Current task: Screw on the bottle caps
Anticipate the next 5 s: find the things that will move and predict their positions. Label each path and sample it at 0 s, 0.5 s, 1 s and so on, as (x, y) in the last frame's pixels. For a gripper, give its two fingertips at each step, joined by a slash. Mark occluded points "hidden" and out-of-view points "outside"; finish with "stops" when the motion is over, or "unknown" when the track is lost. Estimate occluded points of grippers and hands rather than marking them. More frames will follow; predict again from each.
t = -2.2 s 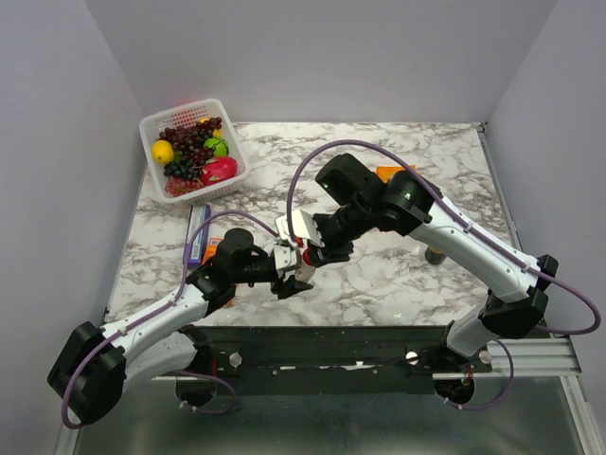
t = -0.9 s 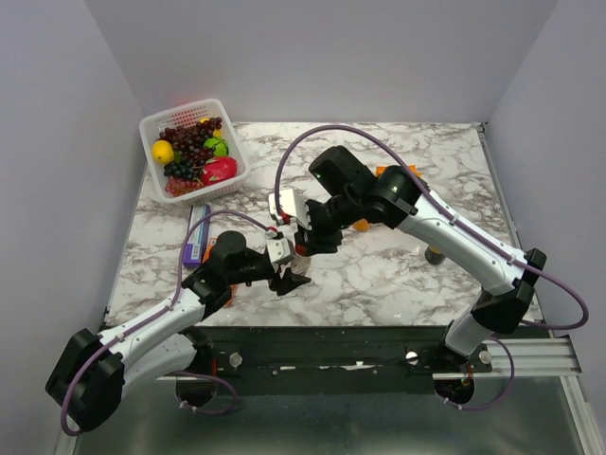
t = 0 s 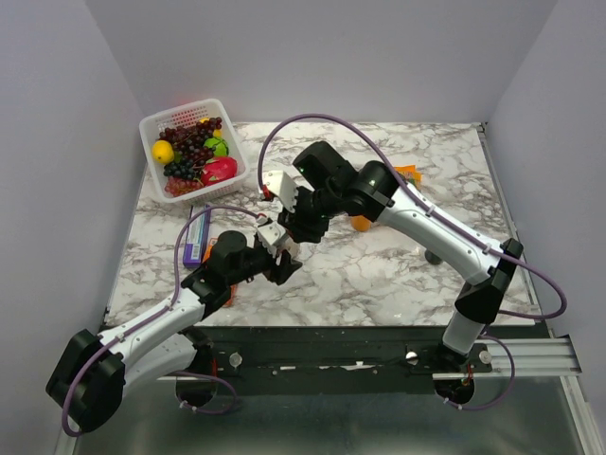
small clear bottle: (290, 249) (298, 251) (298, 259) (298, 262) (298, 263) (296, 257) (293, 254) (292, 251) (293, 249) stops
red bottle cap: (293, 233) (312, 227) (311, 245) (311, 251) (312, 253) (306, 245) (299, 238) hidden (299, 232) (303, 234) (305, 231)
robot's left gripper: (289, 246)/(303, 263) (297, 251)/(306, 272) (302, 253)/(308, 276) (301, 255)/(307, 278) (301, 254)/(306, 277) (298, 247)/(305, 269) (290, 245)/(300, 265) (287, 248)/(299, 267) (290, 247)/(302, 266) (297, 249)/(306, 269) (299, 248)/(308, 268)
robot's right gripper: (295, 240)/(297, 225) (315, 233)/(314, 216) (315, 252)/(307, 236) (315, 254)/(307, 238) (317, 258)/(308, 243) (310, 251)/(304, 235) (301, 245)/(304, 232) (295, 240)/(301, 227) (299, 234)/(309, 202) (318, 248)/(314, 208) (307, 255)/(297, 217)

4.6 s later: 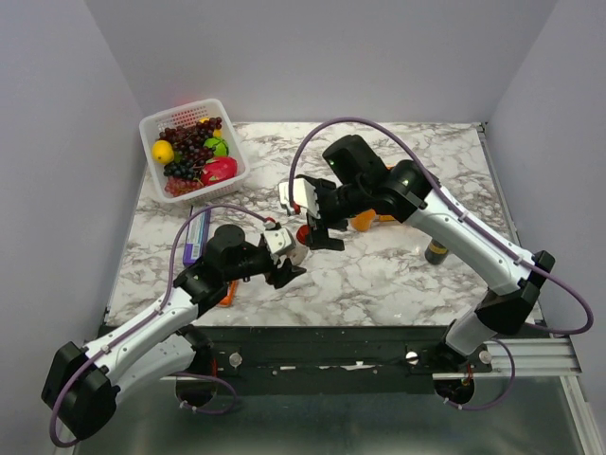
small clear bottle: (296, 251) (297, 247) (296, 241) (294, 236) (293, 243) (291, 257) (291, 262) (292, 262) (285, 255) (276, 239) (278, 235)
red bottle cap: (304, 234) (305, 230) (304, 223) (304, 218) (304, 229) (307, 246) (309, 252) (310, 253) (303, 244) (291, 223) (293, 218)
robot's left gripper: (298, 249)/(307, 270) (299, 246)/(309, 266) (298, 239)/(308, 259) (295, 235)/(305, 255) (290, 247)/(297, 270) (289, 253)/(293, 277) (291, 255)/(295, 279) (292, 254)/(295, 278) (290, 250)/(294, 274) (272, 236)/(283, 256) (273, 232)/(285, 251)
robot's right gripper: (310, 247)/(304, 209) (309, 258)/(299, 220) (314, 257)/(306, 219) (320, 249)/(316, 211) (342, 242)/(330, 202) (332, 266)/(310, 240) (320, 259)/(302, 241) (318, 258)/(306, 247) (310, 252)/(299, 238) (290, 232)/(287, 219) (296, 225)/(299, 212)

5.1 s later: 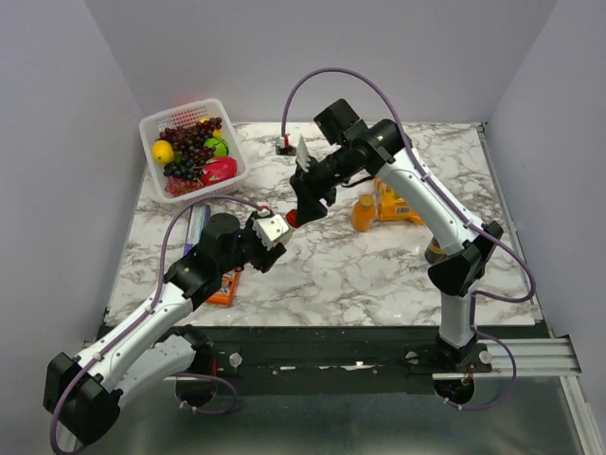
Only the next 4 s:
small clear bottle: (278, 234) (292, 233) (292, 226) (292, 221) (323, 231) stops
red bottle cap: (294, 218) (300, 216) (300, 207) (298, 198) hidden hidden hidden (324, 214) (324, 214)
robot's left gripper: (274, 231)/(287, 250) (289, 234)/(300, 253) (293, 229)/(304, 248) (290, 221)/(307, 245) (254, 225)/(279, 242) (232, 224)/(259, 236) (229, 226)/(256, 237) (230, 227)/(257, 238) (230, 217)/(255, 227)
robot's right gripper: (298, 222)/(301, 208) (307, 216)/(312, 193) (297, 211)/(300, 191) (294, 204)/(296, 194) (319, 220)/(322, 207) (320, 225)/(322, 213) (319, 229)/(323, 210) (317, 221)/(324, 195) (340, 163)/(366, 136)

